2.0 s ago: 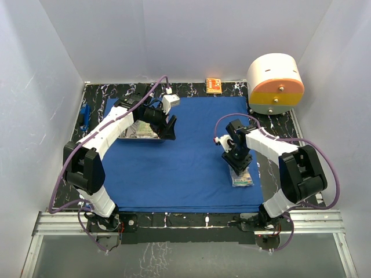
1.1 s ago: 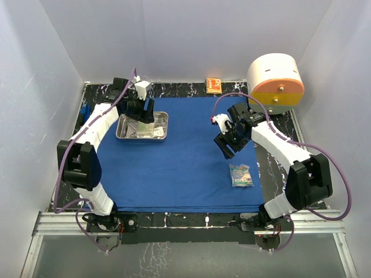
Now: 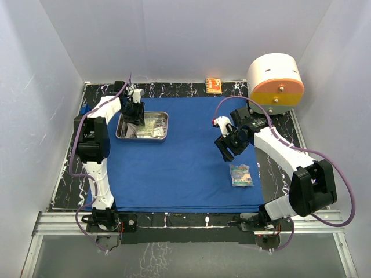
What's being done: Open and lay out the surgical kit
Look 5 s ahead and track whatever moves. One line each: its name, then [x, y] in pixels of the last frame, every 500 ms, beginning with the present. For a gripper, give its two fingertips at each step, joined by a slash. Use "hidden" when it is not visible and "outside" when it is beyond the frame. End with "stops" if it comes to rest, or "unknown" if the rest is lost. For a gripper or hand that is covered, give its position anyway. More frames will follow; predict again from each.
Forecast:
clear bag with pale green contents: [146, 127] [148, 127] [150, 126] [150, 126] [150, 126] [151, 127] [153, 128] stops
robot's left gripper: [139, 124]/[145, 125] [143, 126]/[145, 126] [144, 126]/[145, 126] [140, 121]/[146, 121] [139, 120]/[147, 120] [143, 123]/[147, 123] [147, 122]/[148, 122] [146, 114]/[149, 114] [147, 123]/[153, 123] [153, 124]/[155, 124] [154, 125]/[155, 125]
robot's right gripper: [225, 160]/[234, 151] [225, 159]/[234, 151] [225, 159]/[234, 151] [225, 159]/[233, 151] [225, 159]/[233, 151] [225, 160]/[234, 151] [221, 154]/[229, 145] [209, 137]/[216, 129] [209, 141]/[216, 133] stops

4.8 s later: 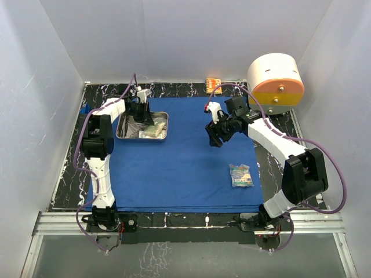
clear bag with pale green contents: [154, 129] [154, 128] [153, 126] [156, 128] [159, 130] [193, 137] [222, 148] [239, 170] [240, 177] stops
robot's left gripper: [154, 124]/[155, 124] [152, 121]/[153, 121] [151, 117]/[152, 117] [158, 118]/[159, 118] [159, 120]/[160, 121] [148, 116]/[158, 121] [144, 116]/[156, 121] stops
robot's right gripper: [210, 144]/[217, 136] [205, 136]/[212, 128] [176, 119]/[184, 111] [164, 127]/[168, 123] [164, 125]/[165, 125] [188, 134]/[188, 133] [230, 146]/[231, 145] [241, 167]/[242, 166] [243, 172]/[243, 171] [241, 171]/[242, 168] [239, 170]/[241, 165]

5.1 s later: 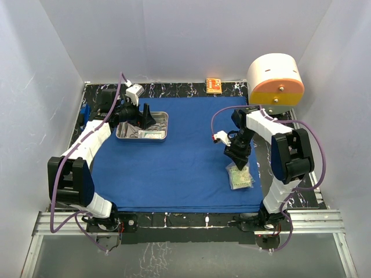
narrow white sealed packet: [151, 134] [151, 134] [151, 134] [151, 134] [152, 133] [153, 132] [151, 127] [160, 116] [191, 138] [209, 164] [217, 174]
robot's left gripper: [144, 116]/[156, 122] [137, 117]/[151, 121] [129, 124]/[144, 128] [133, 134]/[144, 137] [143, 130]/[148, 132] [145, 129]/[146, 129] [144, 120]/[145, 121] [149, 101]/[149, 102] [186, 126]/[187, 127] [211, 157]/[211, 158] [218, 161]/[218, 162]
robot's right gripper: [240, 170]/[241, 164] [235, 157]/[238, 146] [223, 137]/[232, 125] [223, 128]/[235, 118] [224, 131]/[235, 121] [224, 132]/[235, 122] [224, 130]/[235, 121] [224, 121]/[235, 112] [231, 124]/[245, 117] [241, 117]/[257, 111] [245, 117]/[262, 111]

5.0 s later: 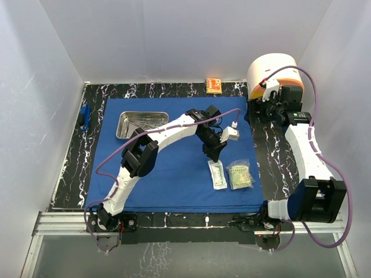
metal tweezers: [126, 127] [126, 127] [126, 127] [126, 127] [126, 127] [126, 127] [126, 127] [126, 127] [136, 113] [171, 131] [175, 134]
robot's left gripper: [217, 162]/[217, 162] [220, 161]/[220, 163] [210, 148]/[213, 162] [147, 109]/[159, 118] [127, 116]/[137, 119] [125, 119]/[131, 121] [127, 121]/[130, 122] [127, 118]/[128, 119] [139, 100]/[140, 100] [177, 118]/[178, 118] [181, 120]/[182, 121]
robot's right gripper: [245, 117]/[262, 111] [244, 117]/[262, 112] [248, 115]/[268, 108] [240, 116]/[256, 106] [231, 120]/[246, 109] [231, 121]/[246, 110] [231, 122]/[246, 111] [229, 123]/[244, 112] [214, 126]/[225, 113] [188, 119]/[197, 112] [185, 114]/[190, 112]

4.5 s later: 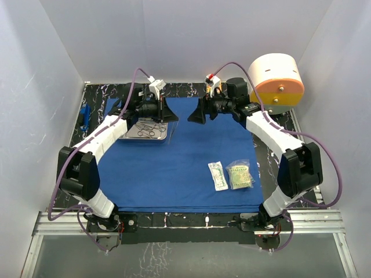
metal tweezers: [173, 133] [175, 134] [176, 135] [176, 136] [176, 136] [176, 136] [176, 136] [179, 135] [188, 139] [198, 158] [202, 174]
robot's left gripper: [177, 118]/[178, 118] [181, 121]/[182, 121] [182, 122]/[183, 122] [182, 123]/[183, 124] [182, 123]/[183, 123] [182, 123]/[183, 123] [182, 123]/[182, 123] [182, 124]/[183, 124] [179, 128]/[185, 133] [159, 122]/[166, 128] [158, 123]/[165, 129]
robot's right gripper: [188, 118]/[196, 112] [185, 113]/[190, 112] [181, 113]/[184, 112] [181, 114]/[185, 113] [183, 112]/[187, 111] [182, 113]/[186, 113] [181, 117]/[184, 116] [182, 118]/[183, 118] [188, 122]/[189, 122] [198, 149]/[199, 148] [201, 159]/[202, 159]

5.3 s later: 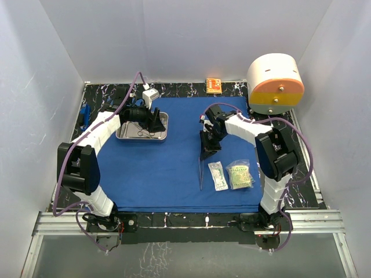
robot's left gripper: [158, 123]/[165, 129] [159, 122]/[166, 128] [159, 122]/[166, 128] [159, 122]/[166, 128] [136, 118]/[148, 120] [127, 120]/[135, 122] [131, 119]/[139, 120] [135, 124]/[141, 124] [132, 126]/[137, 127] [137, 119]/[145, 120] [144, 120]/[153, 121]
robot's right gripper: [201, 159]/[202, 159] [201, 161]/[202, 161] [200, 162]/[202, 162] [197, 154]/[203, 155] [194, 129]/[201, 128] [203, 133]/[208, 132] [205, 134]/[210, 133] stops

